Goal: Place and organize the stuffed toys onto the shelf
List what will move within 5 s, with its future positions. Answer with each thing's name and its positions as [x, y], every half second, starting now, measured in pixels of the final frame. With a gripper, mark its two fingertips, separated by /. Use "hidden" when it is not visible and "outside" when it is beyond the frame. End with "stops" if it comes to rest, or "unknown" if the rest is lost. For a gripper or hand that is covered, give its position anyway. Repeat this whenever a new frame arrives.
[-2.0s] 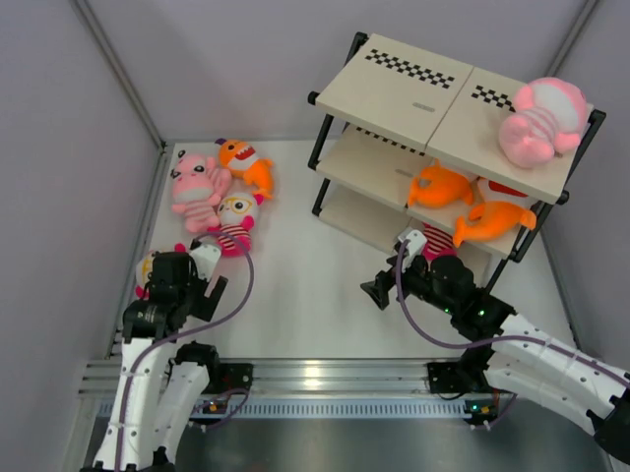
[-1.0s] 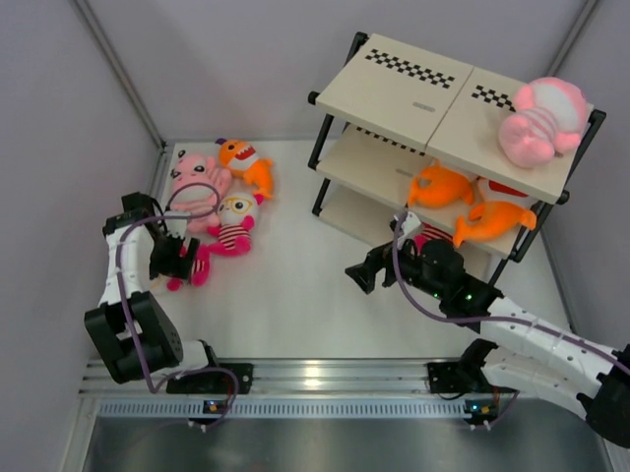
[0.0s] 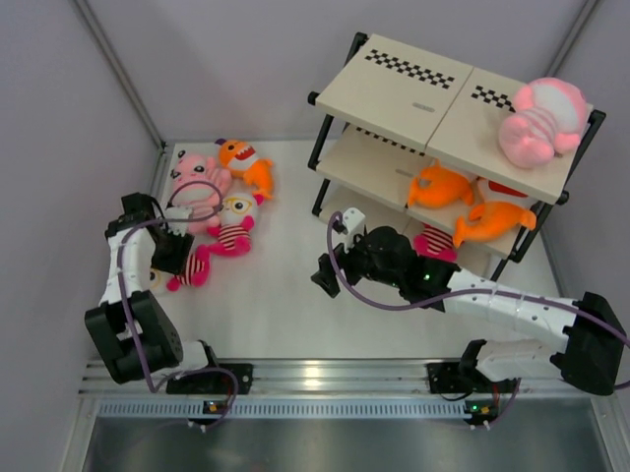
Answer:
magenta striped doll with glasses: [170, 268] [173, 269] [174, 266] [180, 265] [217, 263] [235, 265] [260, 276] [324, 263] [349, 243] [356, 224] [359, 221]
robot's left gripper: [165, 269]/[183, 274] [180, 285]/[198, 291] [185, 281]/[185, 281] [181, 270]/[181, 270] [221, 270]/[221, 270] [231, 282]/[231, 282] [229, 283]/[232, 287] [216, 280]/[229, 294] [213, 280]/[226, 294] stops
robot's right gripper: [312, 276]/[336, 252] [325, 283]/[349, 257] [326, 282]/[350, 256] [316, 286]/[338, 257] [267, 248]/[277, 216] [231, 236]/[242, 210] [246, 252]/[246, 251] [347, 227]/[348, 227] [369, 219]/[370, 219] [359, 198]/[360, 198] [374, 218]/[375, 218]

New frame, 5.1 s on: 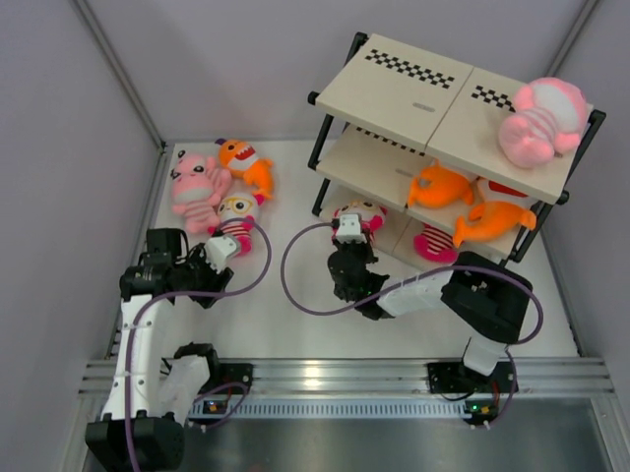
magenta striped doll with glasses: [360, 222] [365, 222] [379, 226] [401, 228] stops
robot's left gripper: [211, 280]/[224, 294] [208, 279]/[222, 294] [207, 279]/[221, 294] [207, 279]/[221, 294] [204, 279]/[219, 294] [203, 279]/[217, 294] [202, 280]/[216, 295] [202, 280]/[217, 295] [209, 275]/[224, 288] [207, 268]/[225, 282] [206, 255]/[227, 270]
robot's right gripper: [365, 227]/[366, 227] [379, 247]/[380, 247] [404, 245]/[405, 245] [427, 252]/[428, 253] [415, 245]/[419, 249] [401, 242]/[425, 258] [359, 261]/[396, 258] [342, 260]/[376, 253] [344, 257]/[379, 254] [356, 222]/[393, 239] [348, 220]/[387, 233]

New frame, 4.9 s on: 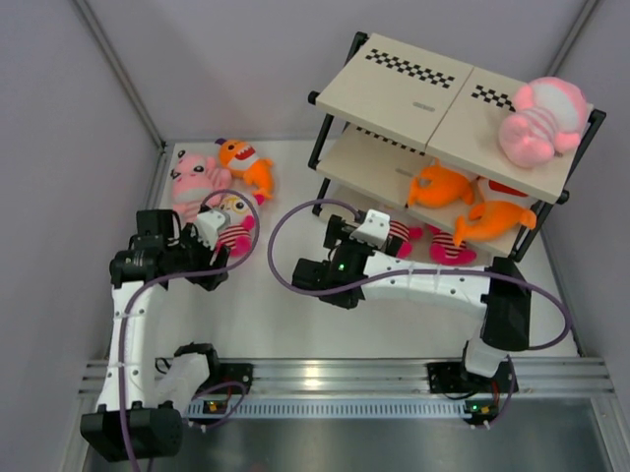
magenta striped doll with glasses: [236, 223] [236, 223] [236, 223] [236, 223] [236, 223] [237, 223] [266, 228] [303, 229] [343, 206] [349, 200] [351, 200]
robot's left gripper: [208, 262]/[227, 276] [190, 234]/[219, 248] [171, 235]/[204, 243] [163, 235]/[198, 243] [165, 240]/[200, 248] [160, 240]/[195, 248] [165, 240]/[200, 248] [168, 240]/[202, 249] stops
robot's right gripper: [347, 221]/[386, 234] [303, 211]/[339, 213] [345, 221]/[352, 203] [273, 219]/[283, 190] [237, 253]/[242, 224] [234, 252]/[242, 227] [257, 243]/[257, 242] [304, 253]/[304, 252] [338, 224]/[339, 223] [343, 214]/[352, 203] [335, 227]/[347, 214]

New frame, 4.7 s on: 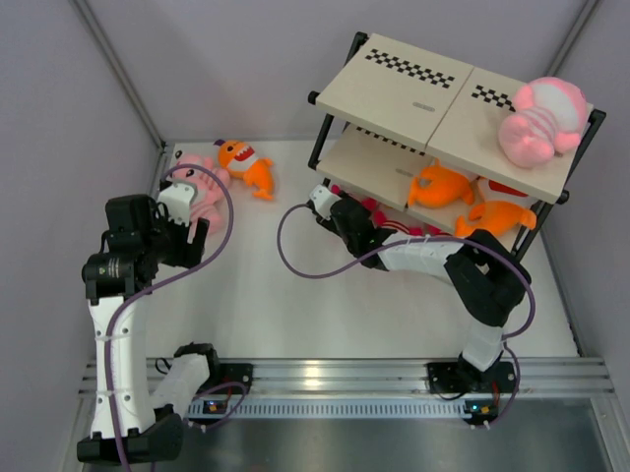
robot's left gripper: [169, 239]/[203, 249] [171, 242]/[204, 253] [177, 250]/[208, 260] stops
robot's right gripper: [341, 217]/[352, 205] [340, 237]/[353, 225] [360, 261]/[374, 253] [365, 247]/[378, 240] [354, 261]/[368, 255] [419, 258]/[431, 261] [440, 249]/[454, 257] [443, 244]/[449, 248] [443, 251]/[444, 251] [433, 255]/[433, 255] [429, 248]/[447, 262]

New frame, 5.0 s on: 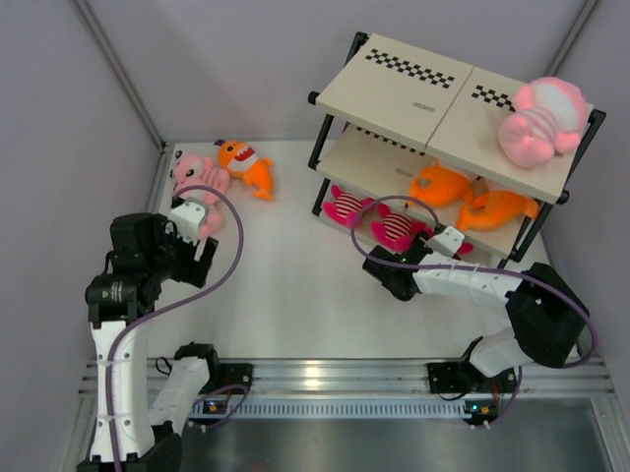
pink plush pig: [199, 206] [199, 206] [199, 206] [199, 206] [199, 206] [199, 206] [201, 208] [216, 228] [226, 243] [225, 248] [231, 241]
robot's left gripper: [179, 248]/[211, 263] [180, 250]/[212, 265] [181, 250]/[213, 265] [193, 249]/[219, 261] [191, 228]/[214, 237] [193, 223]/[212, 229] [207, 232]/[207, 232] [216, 250]/[216, 250] [219, 277]/[219, 277] [221, 281]/[221, 281] [185, 252]/[214, 271]
robot's right gripper: [429, 248]/[447, 262] [423, 249]/[446, 261] [409, 253]/[434, 260] [373, 256]/[400, 252] [353, 254]/[382, 244] [347, 259]/[374, 246] [342, 261]/[368, 246] [296, 249]/[317, 221] [246, 272]/[255, 235] [223, 275]/[231, 248] [233, 250]/[234, 249]

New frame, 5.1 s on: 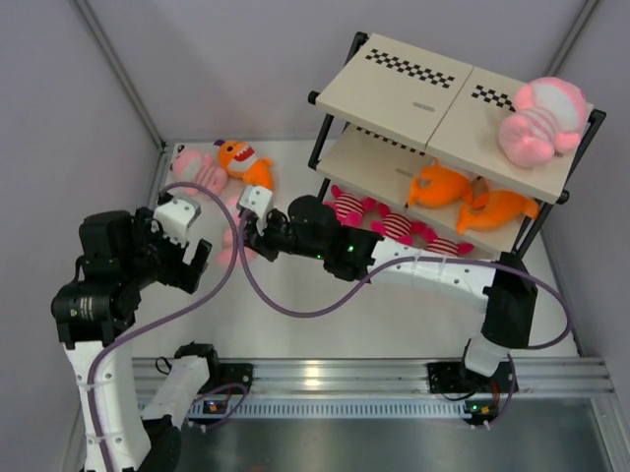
pink plush pig: [239, 232] [323, 73] [427, 73] [441, 81] [445, 85] [447, 88] [445, 88] [450, 88] stops
robot's left gripper: [169, 243]/[206, 263] [149, 236]/[193, 254] [156, 239]/[198, 257] [164, 244]/[204, 262] [173, 254]/[211, 272] [184, 274]/[217, 291] [190, 261]/[220, 273] [192, 230]/[218, 235] [183, 209]/[207, 209] [207, 189]/[226, 192] [214, 202]/[215, 202]
robot's right gripper: [237, 237]/[238, 236] [320, 74]/[321, 74] [416, 80]/[417, 80] [420, 96]/[437, 96] [416, 101]/[458, 99] [416, 112]/[460, 98] [411, 115]/[456, 95] [391, 111]/[435, 89] [404, 109]/[452, 88] [400, 121]/[446, 99] [397, 125]/[443, 103]

